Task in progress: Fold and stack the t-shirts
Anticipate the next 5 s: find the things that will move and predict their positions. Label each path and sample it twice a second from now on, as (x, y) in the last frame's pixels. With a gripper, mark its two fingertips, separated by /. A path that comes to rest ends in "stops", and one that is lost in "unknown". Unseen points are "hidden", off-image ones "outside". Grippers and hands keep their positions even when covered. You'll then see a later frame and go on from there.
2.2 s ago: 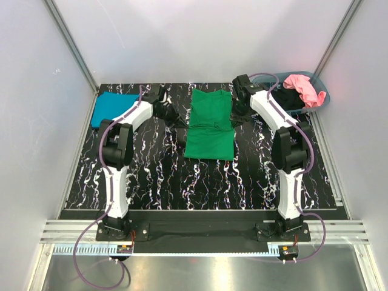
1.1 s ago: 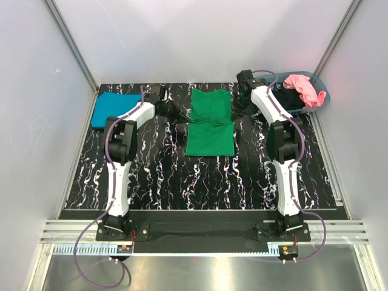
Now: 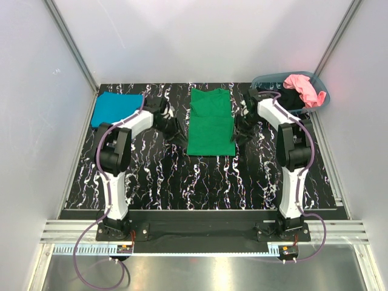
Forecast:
green t-shirt: (211, 123) (211, 123) (210, 124) (206, 135) (201, 154) (204, 164) (204, 164) (204, 164) (205, 165) (206, 163) (204, 155)
robot's left gripper: (183, 144)/(187, 141) (184, 152)/(189, 149) (186, 154)/(187, 153) (183, 166)/(183, 166) (174, 191)/(174, 191) (169, 197)/(175, 193) (183, 207)/(190, 202) (186, 202)/(187, 202) (187, 202)/(187, 202) (187, 197)/(187, 197) (182, 159)/(182, 159)
robot's right gripper: (232, 142)/(238, 144) (231, 153)/(236, 155) (231, 155)/(235, 156) (233, 167)/(233, 167) (230, 185)/(230, 185) (234, 194)/(234, 194) (235, 196)/(235, 196) (235, 195)/(235, 195) (238, 193)/(238, 193) (240, 183)/(240, 183) (233, 149)/(233, 149)

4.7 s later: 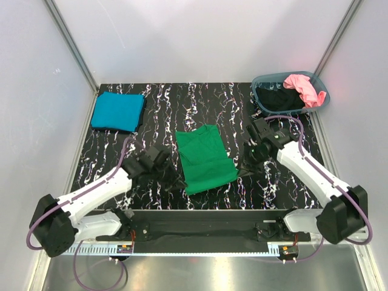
green t-shirt: (205, 159) (204, 151) (202, 145) (199, 138) (197, 133) (199, 135) (201, 139) stops
robot's left gripper: (187, 186)/(187, 186) (178, 150)/(178, 150) (171, 131)/(171, 131) (169, 128)/(169, 128) (161, 124)/(169, 116) (165, 130)/(174, 125) (174, 123)/(181, 119) (187, 116)/(192, 112) (189, 110)/(194, 105) (179, 122)/(185, 118) (177, 156)/(184, 151)
robot's right gripper: (239, 175)/(239, 175) (229, 138)/(229, 138) (220, 119)/(220, 119) (215, 117)/(215, 117) (212, 114)/(219, 117) (221, 138)/(224, 139) (221, 151)/(227, 154) (223, 135)/(224, 135) (227, 133)/(228, 133) (221, 158)/(222, 159) (223, 153)/(224, 154)

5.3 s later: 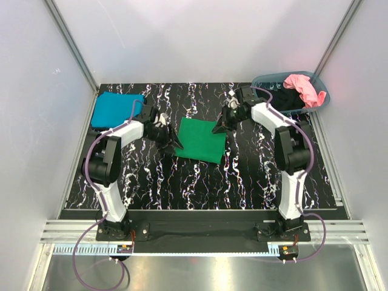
green t-shirt: (201, 140) (201, 140) (201, 140) (201, 140) (201, 140) (201, 140) (201, 140) (201, 140) (199, 139) (192, 134) (174, 122)
robot's left gripper: (176, 153)/(183, 148) (178, 152)/(185, 148) (176, 155)/(183, 150) (164, 124)/(173, 119) (169, 137)/(180, 133) (177, 139)/(187, 135) (175, 140)/(185, 137) (180, 141)/(188, 137) (184, 139)/(184, 139) (177, 133)/(177, 133) (167, 115)/(167, 115)
robot's right gripper: (213, 132)/(214, 133) (203, 135)/(204, 135) (204, 126)/(205, 127) (222, 105)/(225, 106) (225, 120)/(229, 122) (218, 139)/(221, 141) (219, 148)/(221, 149) (219, 148)/(221, 150) (220, 146)/(222, 147) (221, 130)/(223, 132) (221, 130)/(224, 131)

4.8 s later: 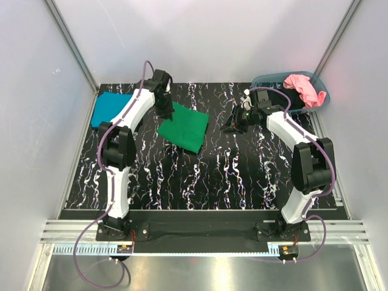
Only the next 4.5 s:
green t-shirt: (184, 127) (151, 112) (131, 107) (121, 108) stops
robot's left gripper: (171, 119)/(171, 119) (144, 102)/(144, 102) (120, 95)/(120, 95) (96, 112)/(102, 109) (94, 98)/(104, 93) (140, 97)/(149, 94) (143, 101)/(150, 97) (154, 91)/(162, 88) (171, 123)/(189, 124) (159, 138)/(175, 138)
robot's right gripper: (221, 130)/(224, 132) (220, 129)/(223, 131) (220, 132)/(222, 134) (220, 134)/(223, 136) (220, 135)/(224, 137) (221, 135)/(224, 137) (220, 129)/(223, 131) (221, 128)/(222, 129) (226, 121)/(240, 129) (242, 132)/(256, 139)

